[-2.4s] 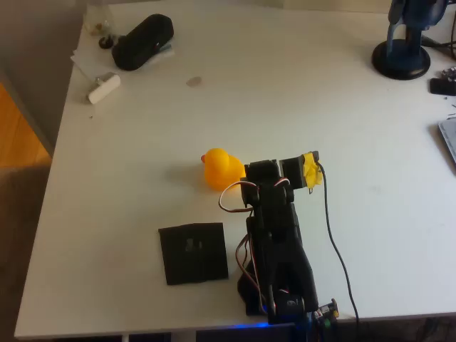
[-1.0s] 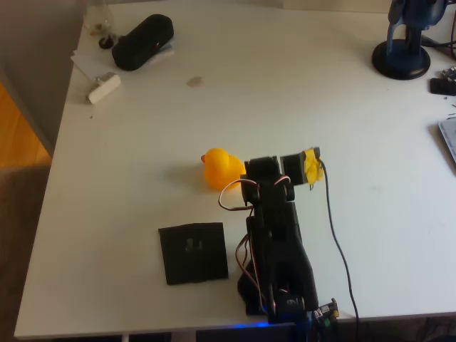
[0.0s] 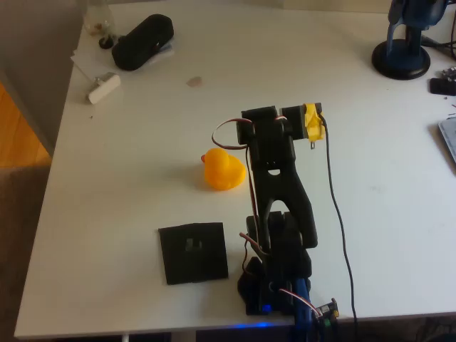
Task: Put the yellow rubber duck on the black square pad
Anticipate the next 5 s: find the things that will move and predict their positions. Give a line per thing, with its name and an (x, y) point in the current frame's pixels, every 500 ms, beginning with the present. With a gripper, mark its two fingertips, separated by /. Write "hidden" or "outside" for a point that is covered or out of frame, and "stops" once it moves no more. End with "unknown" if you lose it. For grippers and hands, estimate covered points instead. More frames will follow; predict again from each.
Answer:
gripper: (257, 131)/(257, 131) (240, 128)/(240, 128) (229, 150)/(229, 150) (229, 151)/(214, 132) (225, 144)/(210, 123) (227, 149)/(214, 128) (230, 164)/(217, 147) (238, 169)/(227, 152) (238, 169)/(226, 153) (230, 172)/(217, 156) (228, 170)/(214, 153)

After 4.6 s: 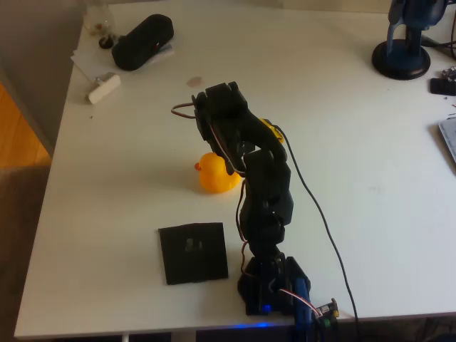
yellow rubber duck: (217, 173) (217, 173) (217, 173) (217, 173) (217, 173) (217, 173) (217, 173) (217, 173) (219, 175) (218, 170) (205, 173)
gripper: (230, 172)/(217, 156) (225, 171)/(209, 152) (219, 173)/(200, 155) (229, 173)/(213, 154) (221, 177)/(203, 159) (221, 177)/(203, 159) (221, 178)/(204, 161) (223, 177)/(206, 159) (223, 177)/(212, 166) (222, 175)/(213, 166) (202, 173)/(189, 164)

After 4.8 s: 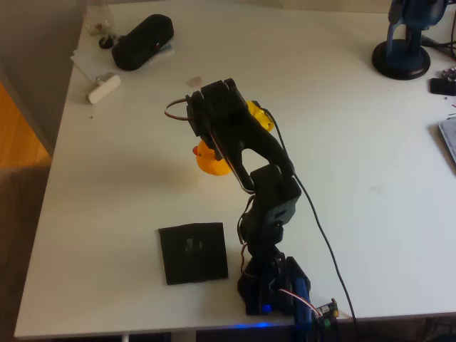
yellow rubber duck: (214, 156) (190, 199) (201, 220) (200, 237) (199, 240) (200, 244) (201, 247) stops
gripper: (216, 156)/(207, 145) (191, 195)/(177, 190) (203, 219)/(188, 217) (205, 232)/(190, 232) (201, 235)/(186, 236) (200, 237)/(172, 239) (187, 229)/(156, 229) (207, 186)/(180, 172) (262, 154)/(249, 126) (270, 132)/(268, 107) (269, 123)/(268, 120)

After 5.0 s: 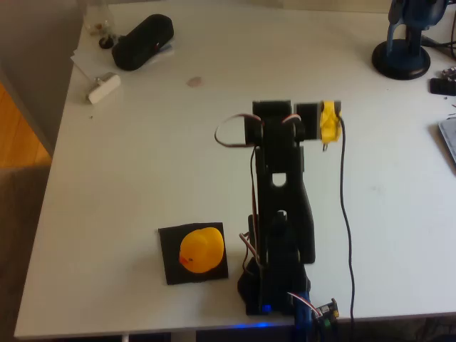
gripper: (269, 123)/(268, 120) (268, 162)/(268, 159) (267, 167)/(267, 164) (267, 173)/(267, 170) stops

